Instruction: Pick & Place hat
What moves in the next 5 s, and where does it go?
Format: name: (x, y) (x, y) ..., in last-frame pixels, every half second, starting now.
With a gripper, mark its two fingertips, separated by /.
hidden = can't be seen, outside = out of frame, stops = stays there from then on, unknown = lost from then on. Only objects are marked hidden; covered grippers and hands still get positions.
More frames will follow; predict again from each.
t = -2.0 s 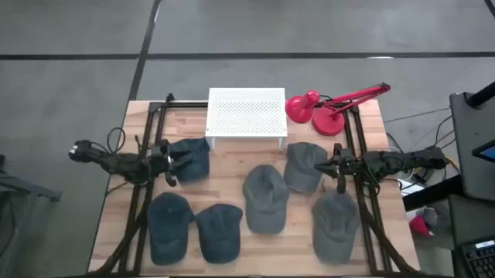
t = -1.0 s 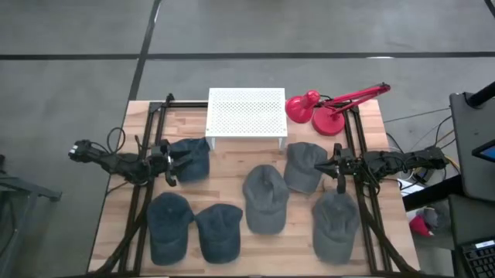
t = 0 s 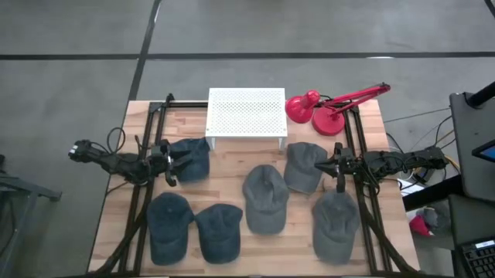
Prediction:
robot's right gripper: (314, 166)/(314, 165) (318, 160)/(317, 159) (331, 148)/(331, 148) (314, 153)/(314, 152) (313, 156)/(314, 156) (304, 166)/(312, 164) (301, 167)/(312, 168) (301, 166)/(313, 166) (303, 171)/(313, 171) (304, 171)/(313, 170) (307, 170)/(307, 170)

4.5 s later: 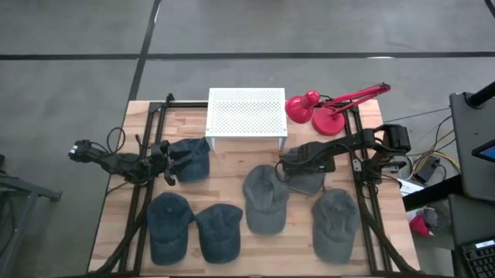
grey baseball cap: (304, 169) (307, 167) (310, 165) (293, 160) (274, 130) (270, 111) (269, 102) (269, 104) (269, 107) stops
robot's right gripper: (304, 171)/(313, 170) (307, 170)/(307, 170) (313, 165)/(313, 165) (300, 160)/(300, 160) (278, 132)/(278, 131) (278, 108)/(279, 108) (273, 100)/(274, 100) (271, 102)/(272, 102) (271, 105)/(273, 104) (273, 106)/(275, 105) (271, 107)/(277, 104)

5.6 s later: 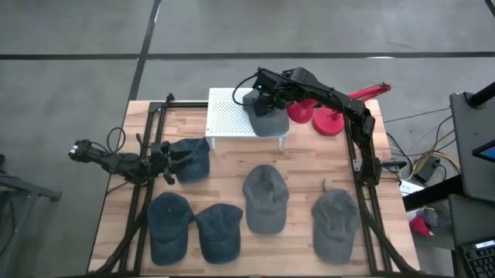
robot's right gripper: (269, 107)/(277, 105) (269, 136)/(274, 133) (286, 168)/(291, 165) (323, 207)/(332, 205) (334, 225)/(350, 223) (330, 228)/(348, 225) (329, 225)/(347, 224) (325, 226)/(343, 227) (325, 228)/(337, 229) (329, 229)/(332, 229) (325, 230)/(325, 230)

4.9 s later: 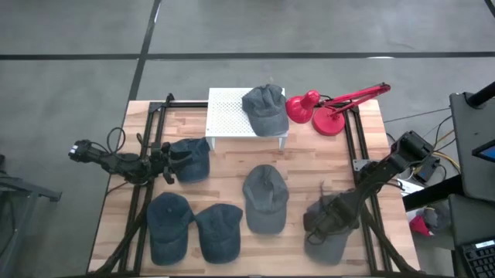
grey baseball cap: (328, 229) (325, 220) (323, 211) (311, 191) (297, 151) (284, 124) (273, 104) (268, 102) stops
robot's right gripper: (325, 231)/(325, 231) (334, 222)/(334, 222) (326, 214)/(326, 214) (311, 201)/(311, 201) (294, 163)/(294, 163) (286, 115)/(286, 115) (276, 104)/(276, 104) (270, 104)/(270, 104) (268, 102)/(268, 102) (269, 105)/(269, 105) (267, 107)/(267, 107)

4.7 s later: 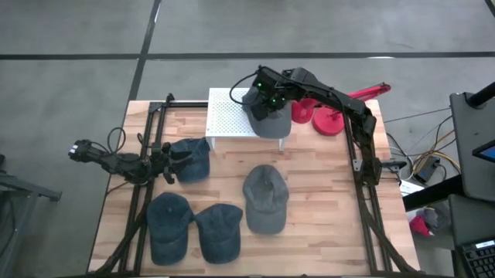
robot's left gripper: (192, 153)/(193, 159) (192, 153)/(193, 159) (192, 153)/(193, 159) (192, 153)/(193, 159) (192, 153)/(193, 159) (192, 152)/(194, 160) (194, 157)/(194, 166) (195, 161)/(194, 170) stops
robot's right gripper: (268, 107)/(268, 107) (265, 109)/(268, 107) (264, 108)/(270, 105) (269, 106)/(276, 102) (272, 140)/(277, 136) (273, 166)/(280, 160) (273, 182)/(284, 175) (269, 189)/(283, 182) (259, 194)/(274, 188) (258, 202)/(272, 197) (259, 208)/(270, 204)

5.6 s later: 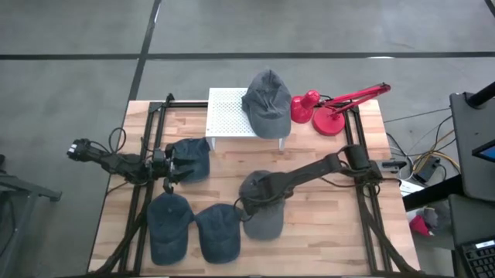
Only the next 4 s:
grey baseball cap: (261, 205) (263, 200) (265, 187) (267, 158) (270, 121) (270, 104) stops
robot's right gripper: (264, 204)/(264, 204) (267, 195)/(267, 195) (272, 184)/(272, 184) (274, 156)/(274, 156) (283, 114)/(283, 114) (281, 98)/(281, 98) (276, 96)/(276, 96) stops

